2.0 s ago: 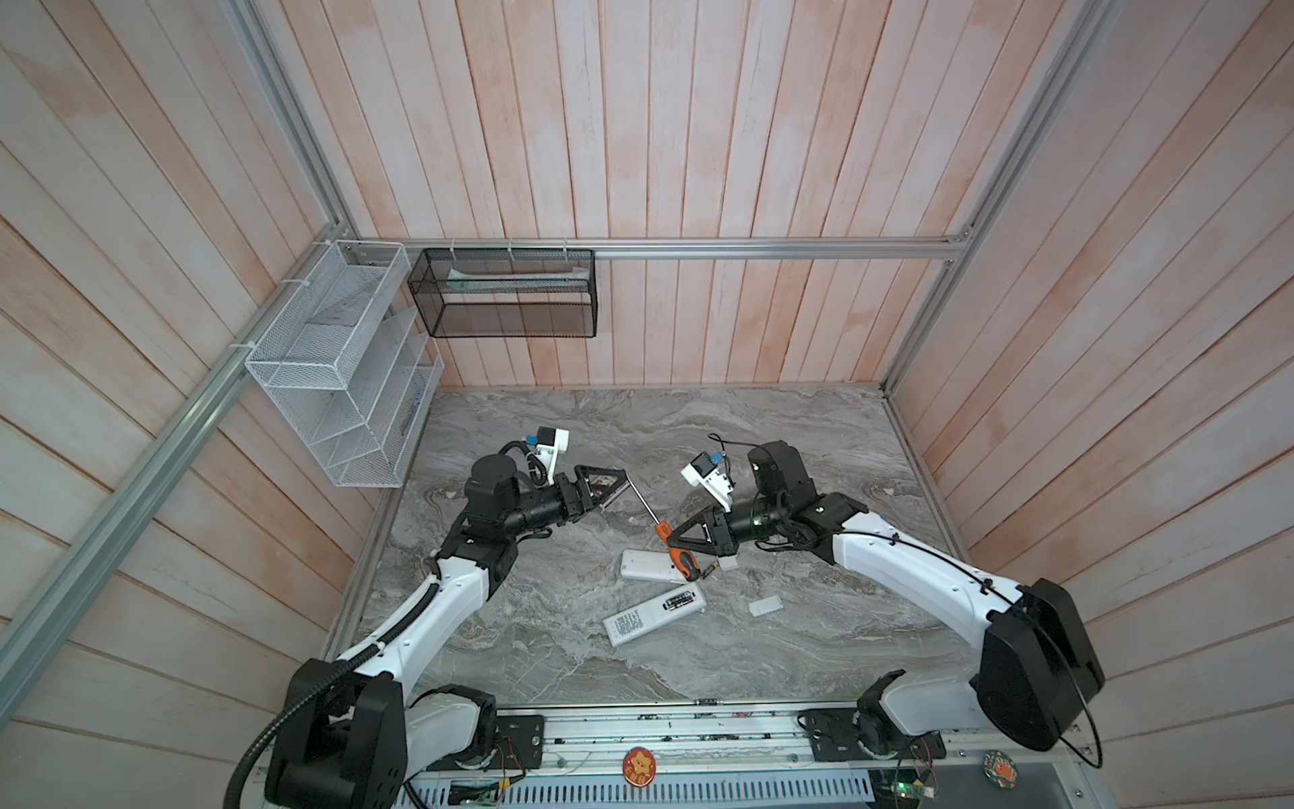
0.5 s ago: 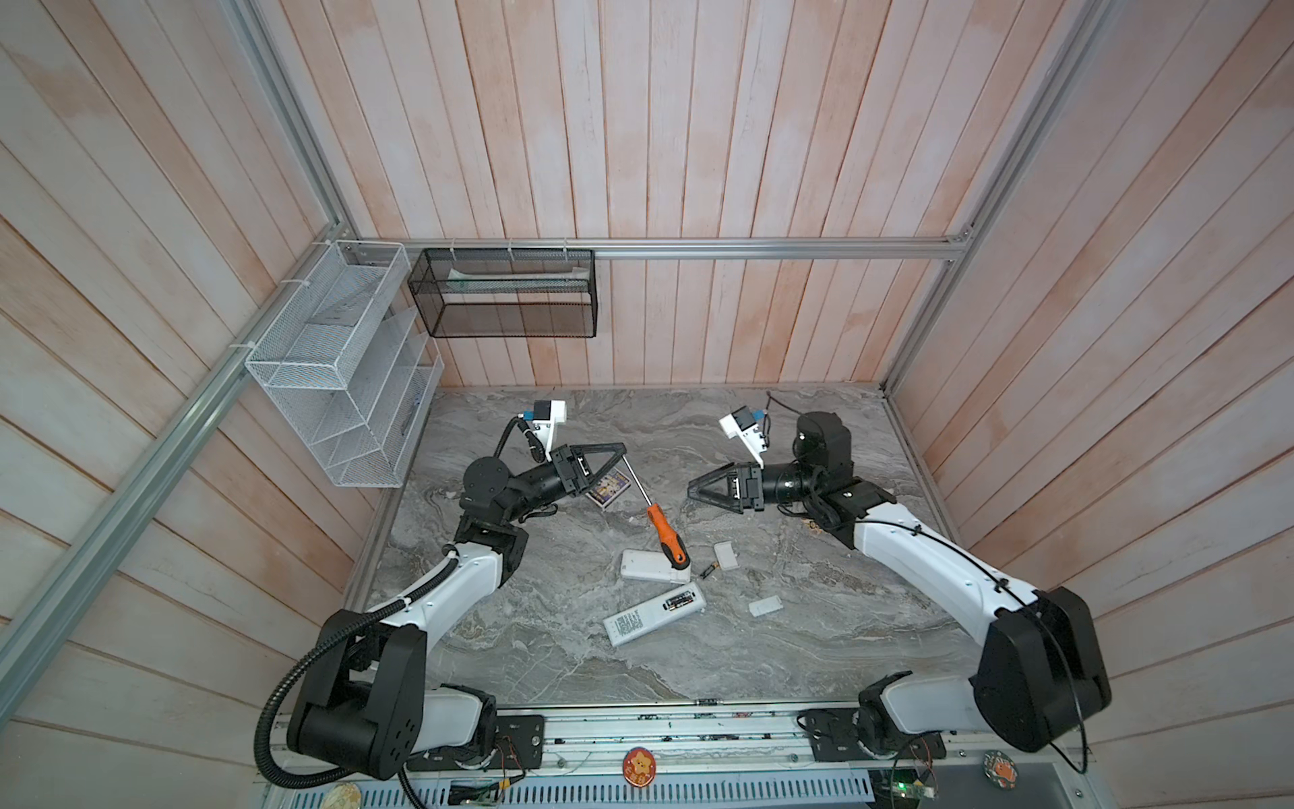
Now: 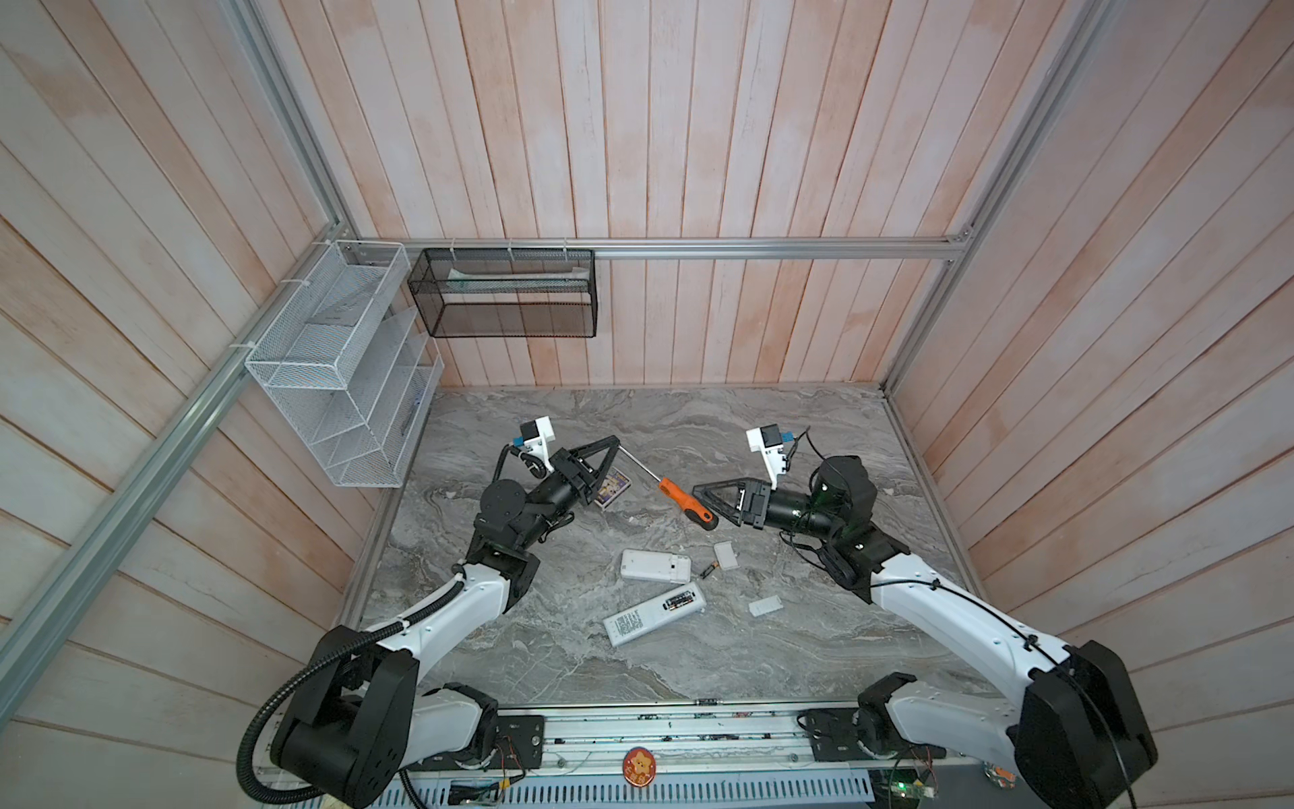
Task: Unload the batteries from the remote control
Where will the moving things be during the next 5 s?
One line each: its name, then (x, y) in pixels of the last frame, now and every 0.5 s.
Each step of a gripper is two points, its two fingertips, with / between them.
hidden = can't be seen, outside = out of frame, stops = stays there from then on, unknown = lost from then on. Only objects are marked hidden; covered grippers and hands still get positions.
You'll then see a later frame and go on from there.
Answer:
orange-handled screwdriver: (669, 489) (665, 481) (658, 483) (654, 483) (667, 474) (685, 462) (714, 463) (740, 484) (747, 498) (745, 501) (750, 511)
robot's left gripper: (615, 439)/(615, 438) (610, 436)/(610, 435) (601, 436)/(601, 436) (596, 439)/(596, 438) (595, 439)/(595, 438) (590, 448)/(589, 439) (600, 457)/(632, 454) (649, 571)/(676, 618) (634, 598)/(652, 645) (638, 600)/(650, 640) (653, 606)/(656, 632)
robot's right gripper: (694, 490)/(702, 489) (677, 487)/(679, 489) (672, 484)/(671, 489) (664, 490)/(662, 495) (662, 491)/(662, 494) (664, 495)/(665, 498) (728, 467)/(735, 468) (758, 494)/(767, 493) (755, 508)/(763, 508) stops

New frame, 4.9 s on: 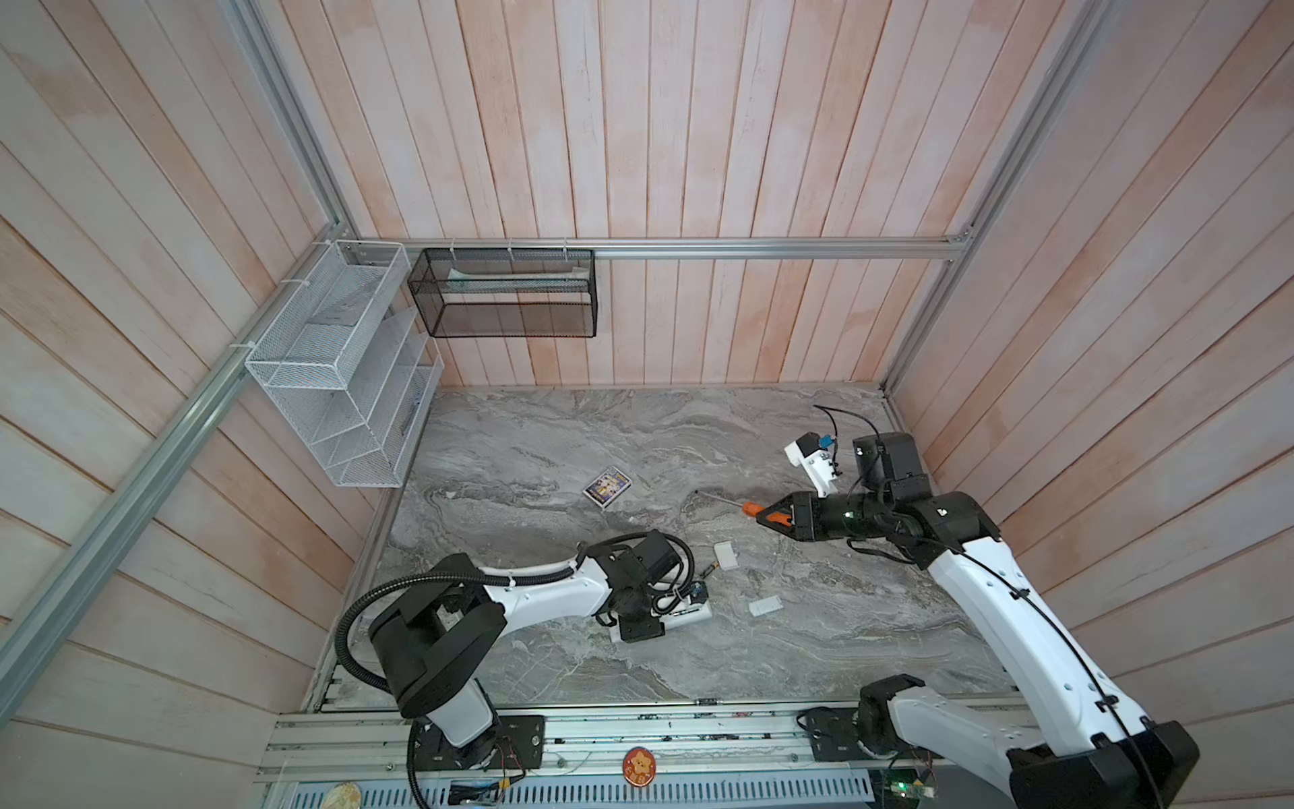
orange-handled screwdriver: (748, 508) (760, 524) (762, 556) (757, 598) (751, 607) stops
robot's right gripper: (758, 517)/(766, 517) (765, 520)/(774, 521) (767, 571)/(777, 572) (763, 606)/(773, 606) stops

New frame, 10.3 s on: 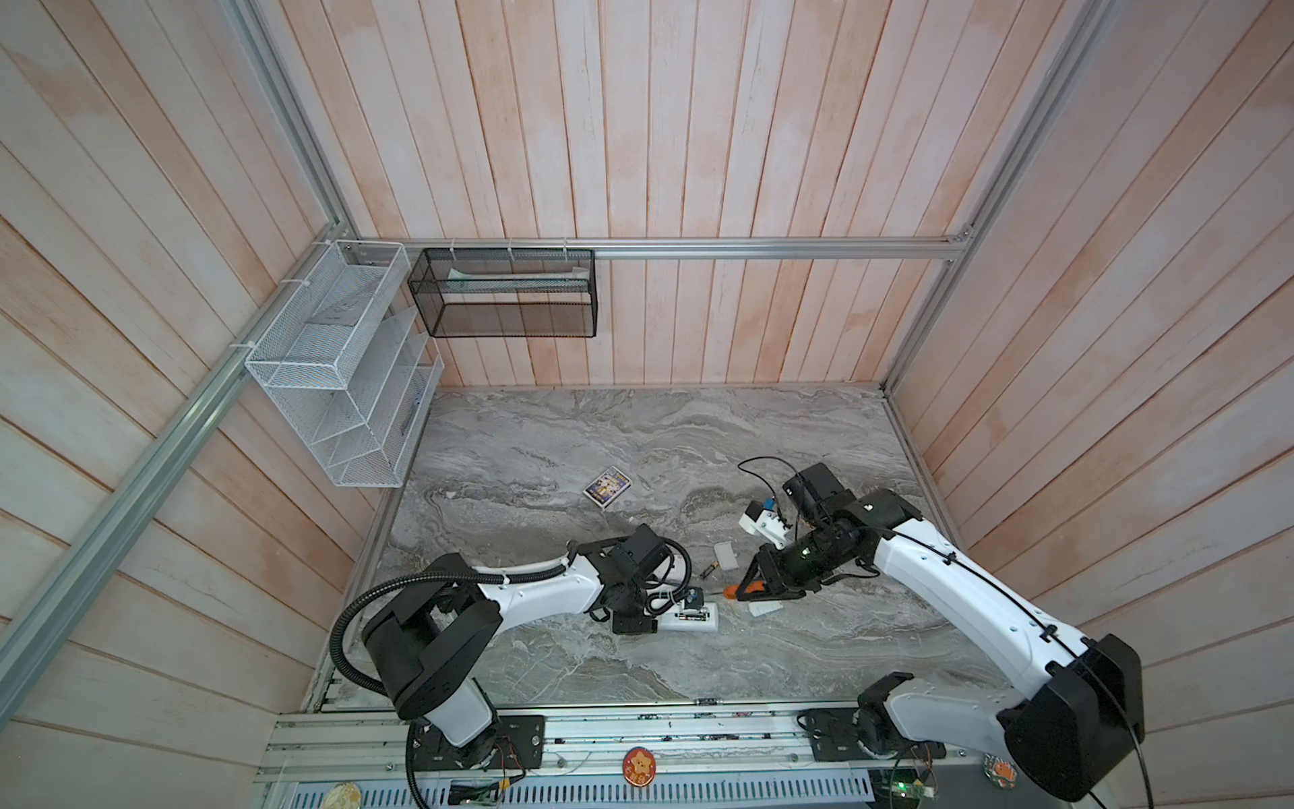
orange-handled screwdriver: (732, 593) (738, 597) (732, 603) (728, 603) (734, 600) (753, 591) (753, 593) (737, 606) (744, 601) (756, 582) (747, 596)
robot's right gripper: (738, 596)/(747, 597) (744, 604)/(753, 604) (737, 608)/(747, 609) (732, 609)/(742, 609) (741, 605)/(751, 605) (755, 596)/(767, 594) (755, 588)/(766, 587) (740, 616)/(751, 616) (747, 613)/(757, 614) (763, 586)/(774, 587) (750, 608)/(760, 608)

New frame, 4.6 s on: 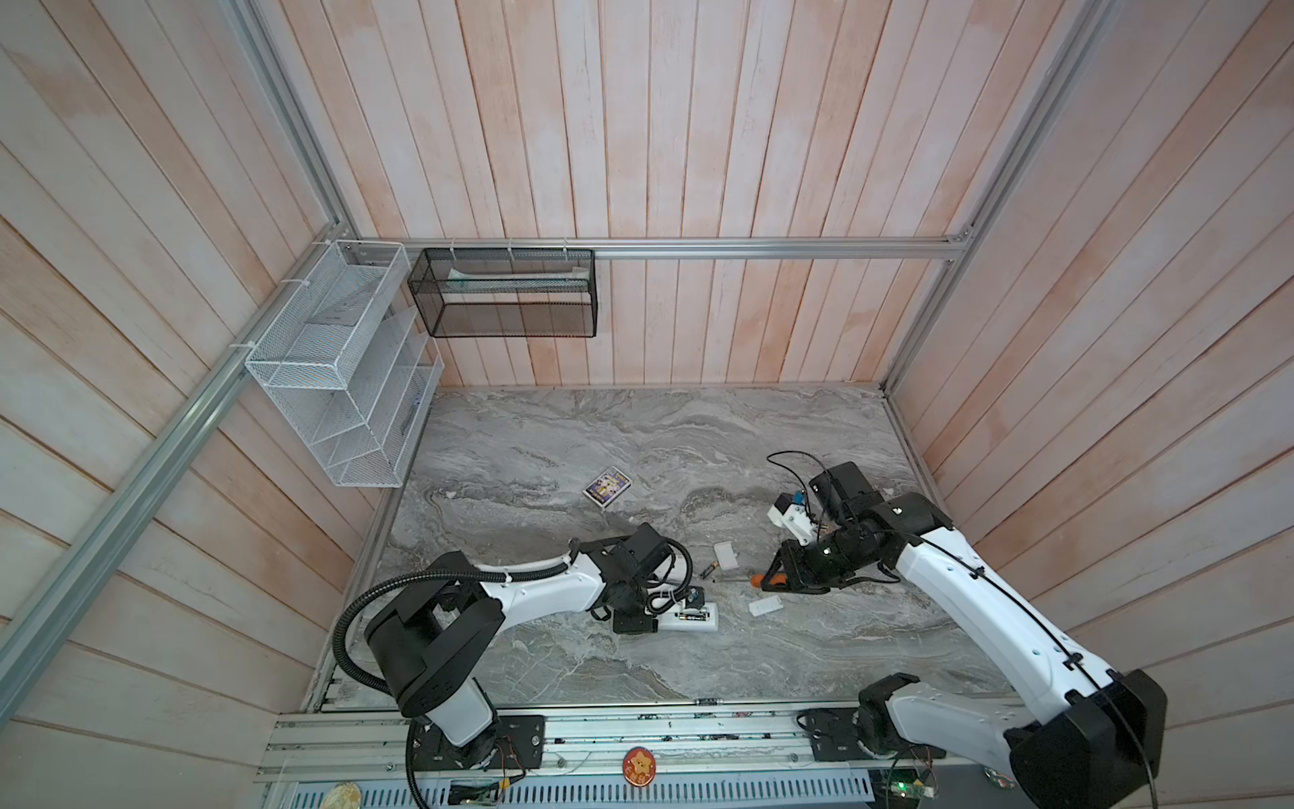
orange-handled screwdriver: (756, 578) (744, 600) (744, 610) (742, 617) (729, 617) (738, 609) (752, 582) (753, 597) (755, 607) (759, 611) (764, 617)
robot's right gripper: (763, 586)/(773, 587) (750, 610)/(760, 611) (751, 616)/(761, 618) (751, 624)/(761, 626) (733, 623)/(742, 626) (745, 611)/(755, 614) (758, 588)/(769, 590) (763, 604)/(773, 605) (759, 612)/(770, 611) (768, 621)/(779, 620) (771, 621)/(782, 621)

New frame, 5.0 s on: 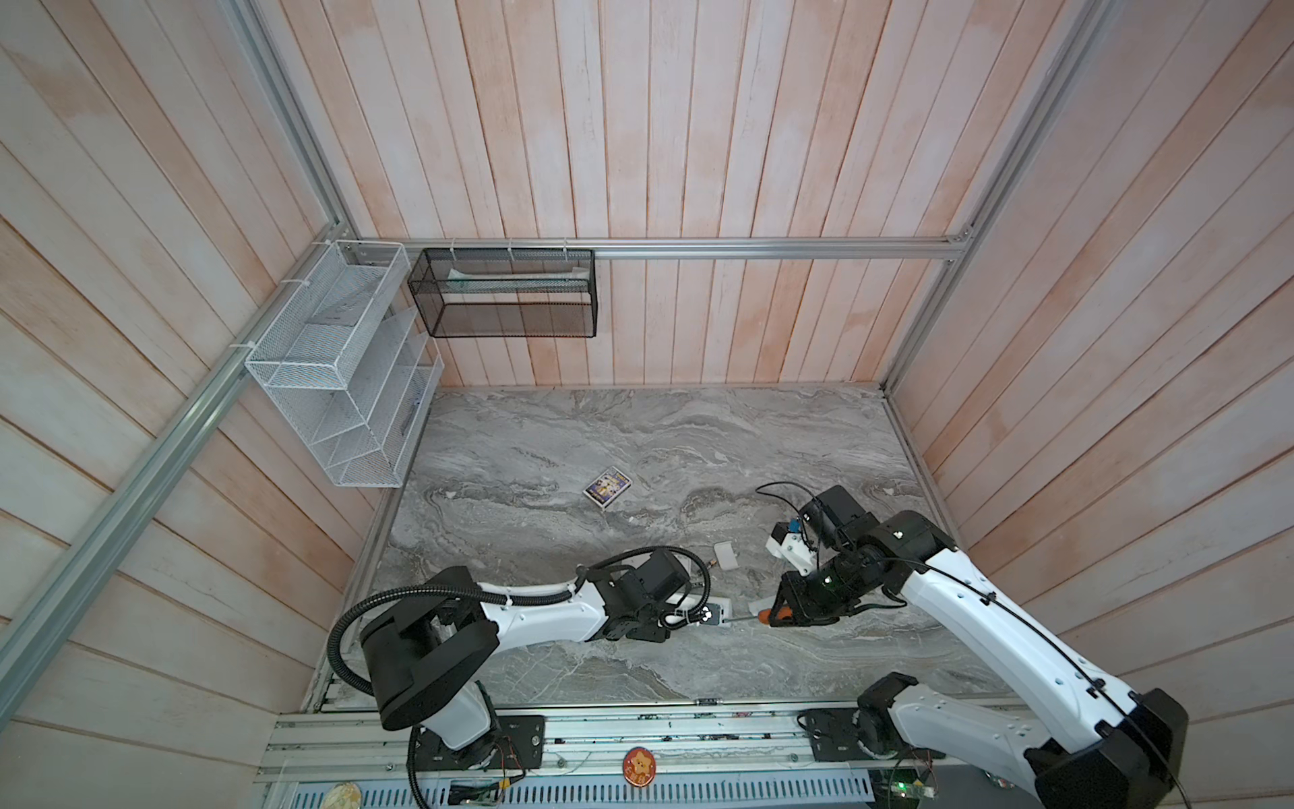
orange-handled screwdriver: (764, 617) (762, 613) (761, 611) (762, 613) (759, 613) (758, 609) (752, 603) (749, 607) (749, 611) (744, 609) (741, 595)
robot's right gripper: (771, 621)/(782, 621) (766, 616)/(777, 615) (767, 617)/(778, 617) (768, 618)/(779, 617) (765, 620)/(776, 619) (765, 619)/(776, 618) (760, 609)/(771, 608) (754, 611)/(765, 610) (755, 616)/(766, 616) (751, 616)/(761, 614) (745, 605)/(755, 599)

